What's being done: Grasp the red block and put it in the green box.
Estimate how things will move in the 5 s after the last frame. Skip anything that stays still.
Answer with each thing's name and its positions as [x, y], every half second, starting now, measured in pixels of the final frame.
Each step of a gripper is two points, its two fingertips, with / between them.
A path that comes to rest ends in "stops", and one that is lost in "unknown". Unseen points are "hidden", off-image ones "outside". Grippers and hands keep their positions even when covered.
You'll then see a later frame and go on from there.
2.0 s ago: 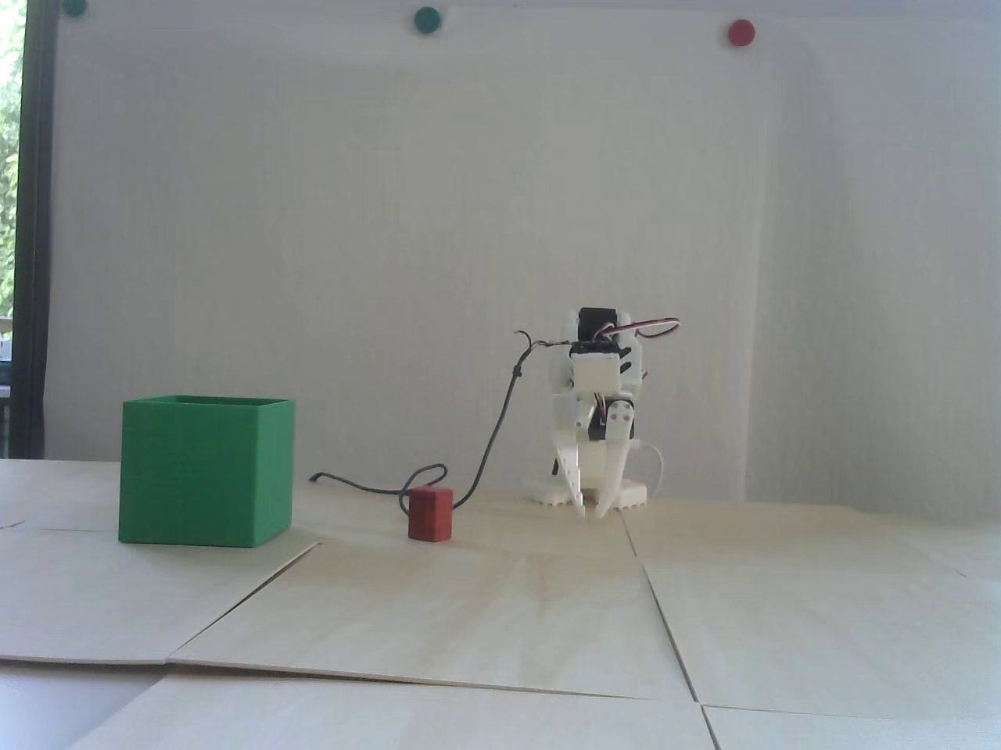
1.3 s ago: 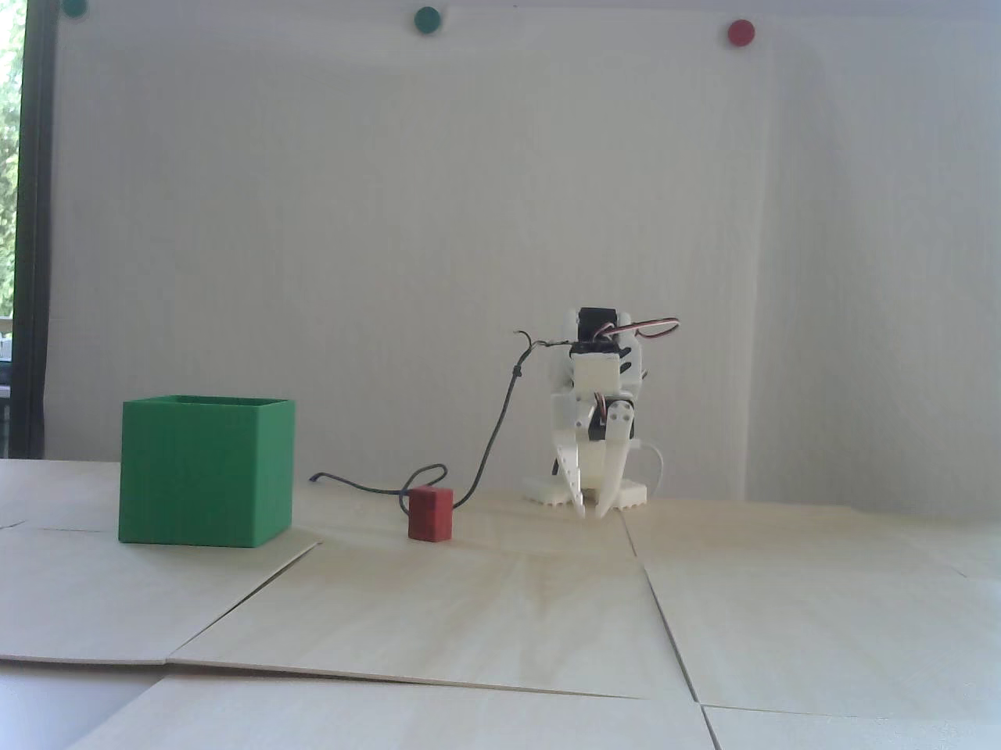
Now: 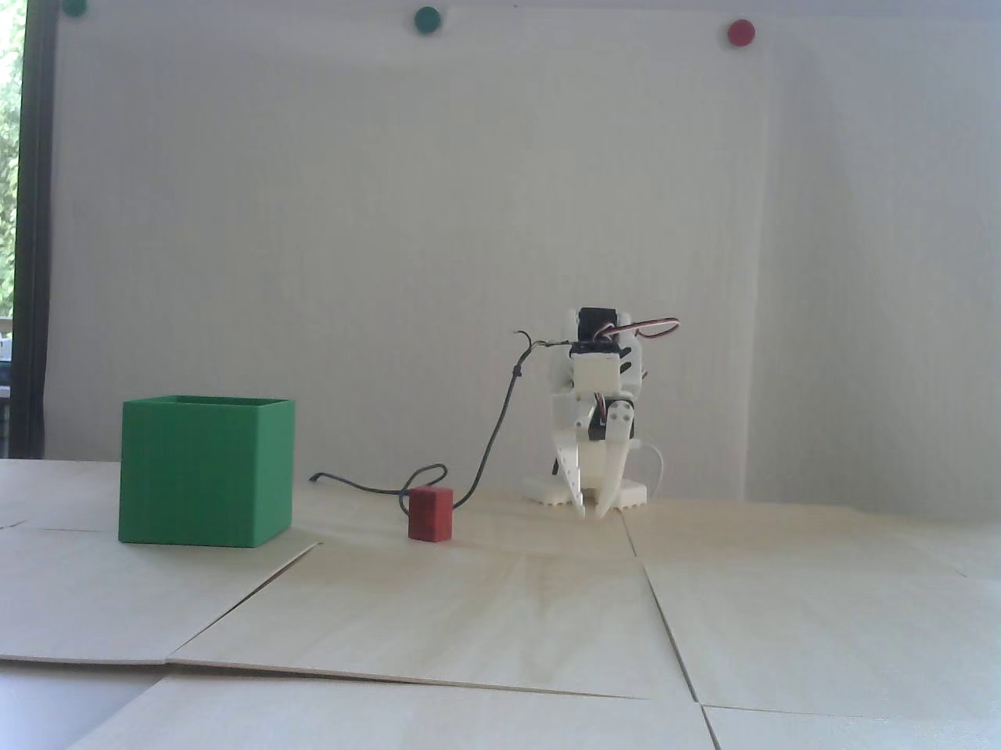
gripper: [590, 506]/[590, 506] [590, 506]/[590, 506] [590, 506]/[590, 506] [590, 506]/[590, 506] [590, 505]/[590, 505] [594, 492]/[594, 492] [595, 431]/[595, 431] [584, 386]/[584, 386] [473, 444]/[473, 444] [439, 475]/[451, 475] [464, 515]/[487, 525]

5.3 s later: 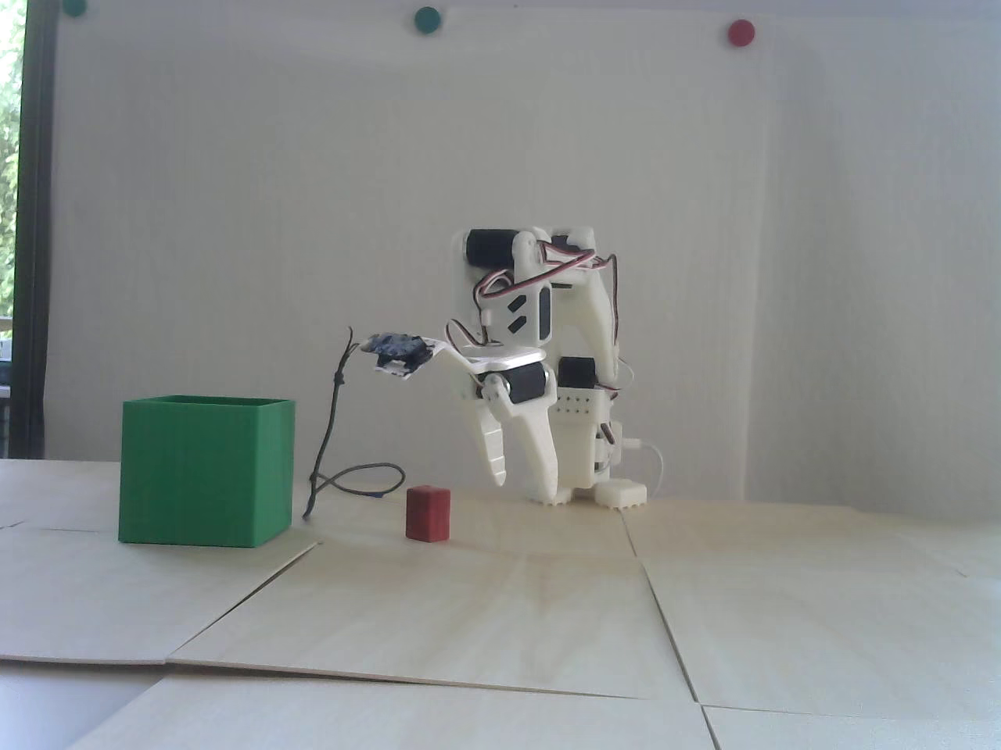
red block: [427, 514] [427, 514] [428, 514] [431, 514] [432, 516] [414, 516] [386, 519] [387, 518] [393, 507] [391, 435] [288, 317]
gripper: [499, 491]/[525, 502] [483, 469]/[504, 477] [397, 472]/[404, 474] [427, 500]/[439, 508] [452, 504]/[471, 513] [454, 503]/[455, 503] [453, 506]/[475, 514] [396, 503]/[412, 511] [411, 519]/[415, 522] [372, 435]/[373, 435] [261, 310]/[258, 305]

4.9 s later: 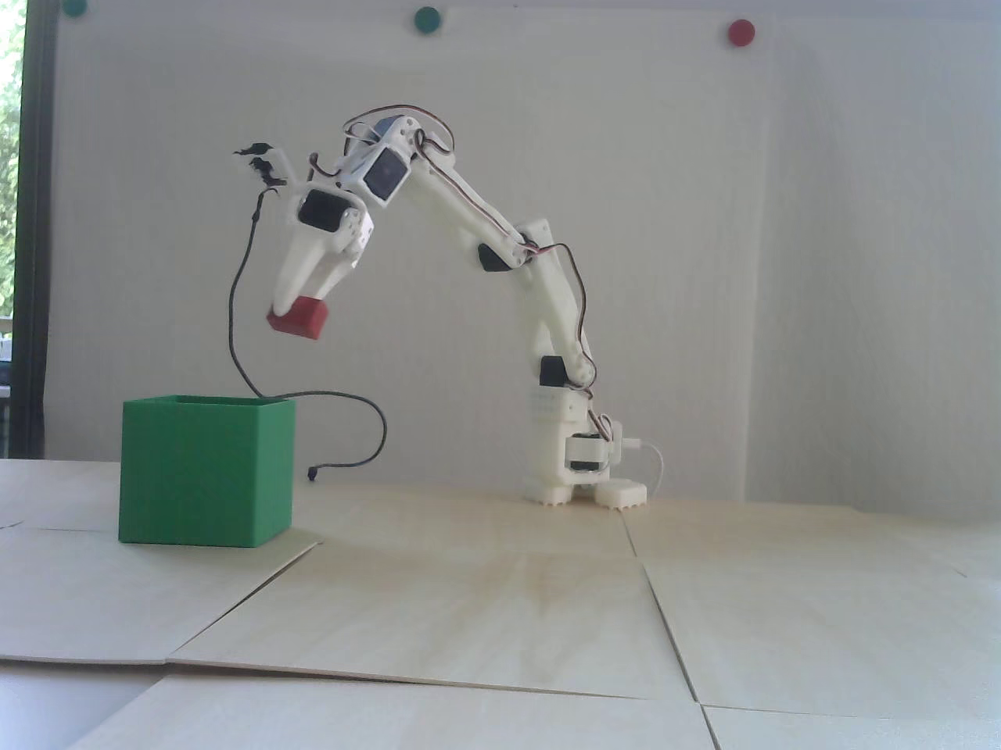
red block: [297, 317] [225, 317] hidden hidden hidden hidden hidden hidden hidden hidden hidden
gripper: [279, 316]/[277, 312] [211, 304]/[209, 298] [228, 297]/[226, 276] [299, 350]/[299, 349] [542, 348]/[543, 348] [607, 365]/[608, 365] [596, 465]/[596, 465] [587, 507]/[587, 507] stops

